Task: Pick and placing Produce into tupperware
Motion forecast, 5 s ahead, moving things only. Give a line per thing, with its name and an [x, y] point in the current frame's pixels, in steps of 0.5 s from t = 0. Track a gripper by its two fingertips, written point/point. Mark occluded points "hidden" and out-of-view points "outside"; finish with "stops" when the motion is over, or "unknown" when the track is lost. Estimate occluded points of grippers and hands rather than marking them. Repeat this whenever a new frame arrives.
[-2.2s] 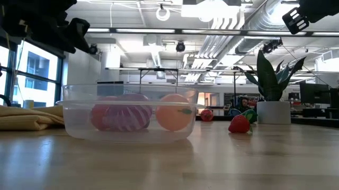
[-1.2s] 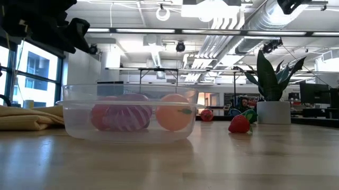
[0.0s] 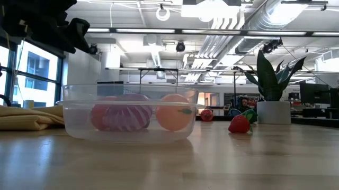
robot's right gripper: [218, 0]/[218, 0] [196, 47]/[196, 47] [209, 96]/[209, 96] [206, 109]/[211, 108] [199, 109]/[209, 108] [200, 109]/[211, 107] [200, 118]/[211, 116] [202, 122]/[214, 120] [205, 121]/[218, 119] [204, 122]/[216, 120] [206, 129]/[217, 126]

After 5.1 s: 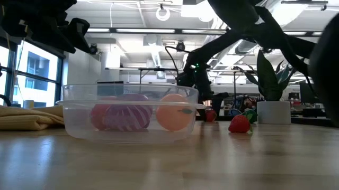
red toy pomegranate: [210, 116] [210, 116] [210, 116] [208, 107] [191, 45] hidden hidden [149, 68] [142, 90] [145, 101] [149, 112]
clear plastic tupperware: [130, 113] [130, 113] [130, 113] [130, 113] [130, 113] [130, 113] [130, 113] [130, 113] [132, 113] [138, 113] [141, 113]
robot's right gripper: [206, 129]/[217, 126] [206, 129]/[217, 126] [207, 129]/[216, 127] [204, 120]/[214, 119] [187, 62]/[194, 68] outside [150, 33]/[150, 45] [144, 75]/[145, 84] [138, 110]/[139, 116] [140, 116]/[141, 119] [140, 115]/[140, 118]

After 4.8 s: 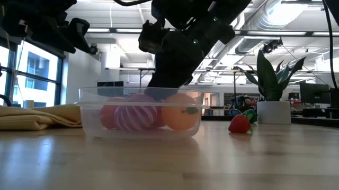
robot's right gripper: [139, 115]/[141, 118] [148, 84]/[147, 91] [215, 58]/[215, 64] [240, 70]/[239, 72] [241, 112]/[237, 109] [238, 131]/[233, 127] [238, 136]/[233, 132] [238, 143]/[234, 138] stops

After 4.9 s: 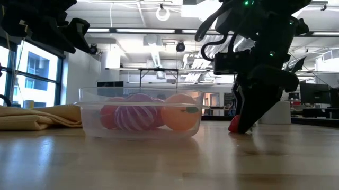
red toy strawberry: [239, 124] [229, 110] [188, 49] [172, 84] [169, 100] [167, 115] stops
robot's right gripper: [236, 142]/[234, 139] [227, 127]/[225, 126] [185, 63]/[183, 67] [168, 98]/[167, 100] [168, 111]/[167, 112] [167, 111]/[166, 111] [176, 96]/[175, 96] [224, 82]/[223, 77] [308, 89]/[313, 87] outside outside

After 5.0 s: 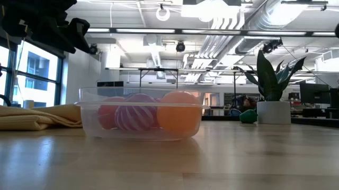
small pink toy produce piece: hidden hidden hidden hidden hidden hidden hidden hidden [182, 81] [180, 89] [179, 95]
robot's right gripper: outside outside outside outside outside outside [234, 16]/[235, 26] [188, 53]/[188, 59] [172, 95]/[172, 98] [169, 102]/[169, 105] [169, 108]/[169, 110]

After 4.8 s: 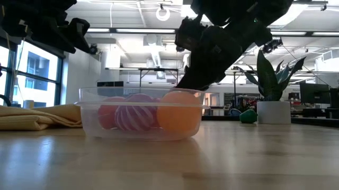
robot's right gripper: [170, 107]/[169, 109] [168, 106]/[167, 109] [166, 103]/[166, 106] [180, 76]/[179, 78] [274, 74]/[272, 74] outside outside outside outside outside outside

